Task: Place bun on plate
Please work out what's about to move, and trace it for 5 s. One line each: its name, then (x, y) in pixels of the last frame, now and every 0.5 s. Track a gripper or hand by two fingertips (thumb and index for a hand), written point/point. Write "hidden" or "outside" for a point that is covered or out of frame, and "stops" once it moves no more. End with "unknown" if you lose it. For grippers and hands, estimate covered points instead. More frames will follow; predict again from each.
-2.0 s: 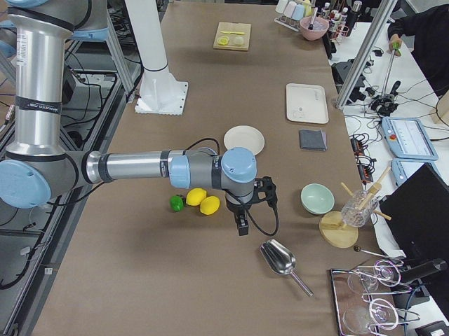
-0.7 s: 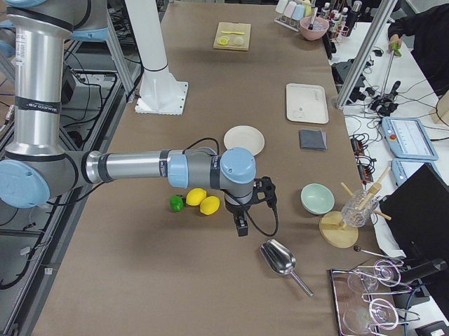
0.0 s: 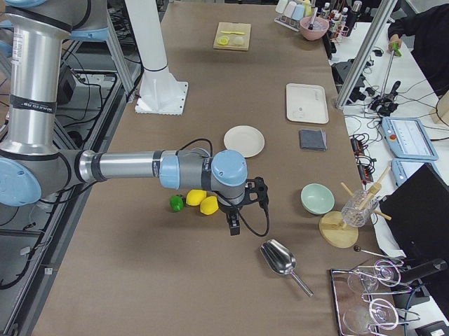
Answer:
round cream plate: (244, 141) (244, 141) (244, 141) (244, 141) (244, 141) (244, 141) (244, 141) (245, 135) (243, 117) (241, 111) (238, 105)
person's hand: (398, 46)/(391, 49) (398, 46)/(391, 49) (398, 47)/(390, 48) (396, 47)/(389, 48) (385, 47)/(380, 49) (385, 37)/(381, 37) (366, 30)/(360, 30) (371, 32)/(365, 32) (394, 48)/(387, 50) stops
robot's left gripper: outside/(241, 3) outside/(240, 4) (244, 0)/(240, 5) outside/(241, 5) outside/(242, 5) outside/(242, 5) outside/(242, 5) outside/(244, 5) (249, 10)/(248, 16) (246, 25)/(245, 31) (242, 36)/(240, 42)
robot's right gripper: (229, 204)/(234, 229) (229, 200)/(234, 225) (231, 184)/(237, 207) (237, 165)/(239, 184) (241, 158)/(243, 174) (245, 152)/(246, 166) (245, 154)/(246, 160) (247, 150)/(247, 151) (247, 127)/(247, 128) (239, 114)/(239, 115) (235, 111)/(235, 112)

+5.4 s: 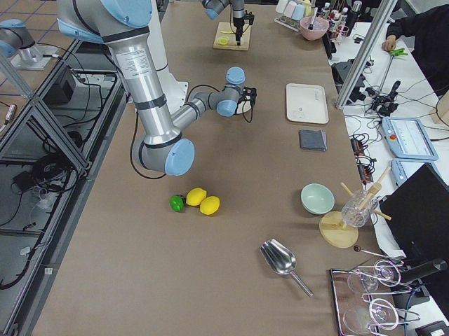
small pale bun: (239, 41) (239, 39) (240, 42) (243, 54) (237, 73) (234, 88) (233, 98) (232, 100) stops
robot's left gripper: (241, 39)/(239, 45) (240, 41)/(240, 43) (242, 41)/(241, 42) (244, 56)/(244, 57) (237, 76)/(237, 76) (235, 92)/(235, 93) (233, 101)/(233, 102) (232, 102)/(232, 103) (233, 98)/(232, 105) (234, 97)/(233, 104) (236, 94)/(236, 101)
robot's right gripper: (235, 109)/(235, 112) (237, 100)/(234, 114) (247, 104)/(245, 119) (259, 129)/(258, 146) (256, 161)/(258, 180) (247, 183)/(251, 204) (242, 191)/(246, 212) (242, 189)/(246, 210) stops

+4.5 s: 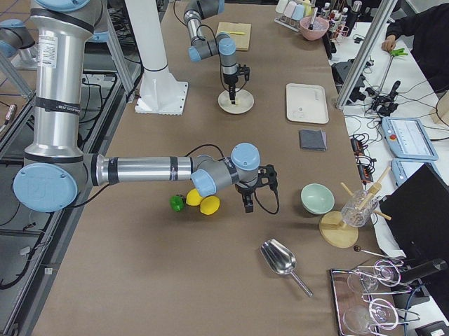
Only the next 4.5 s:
robot's left gripper: (234, 97)/(234, 104) (237, 94)/(236, 101) (244, 68)/(243, 76) (257, 31)/(254, 39) (258, 2)/(253, 10) outside outside/(243, 1) stops
robot's right gripper: (244, 187)/(248, 208) (244, 187)/(247, 208) (245, 193)/(249, 215) (247, 206)/(253, 229) (246, 209)/(252, 232) (245, 210)/(250, 234) (240, 212)/(245, 236) stops

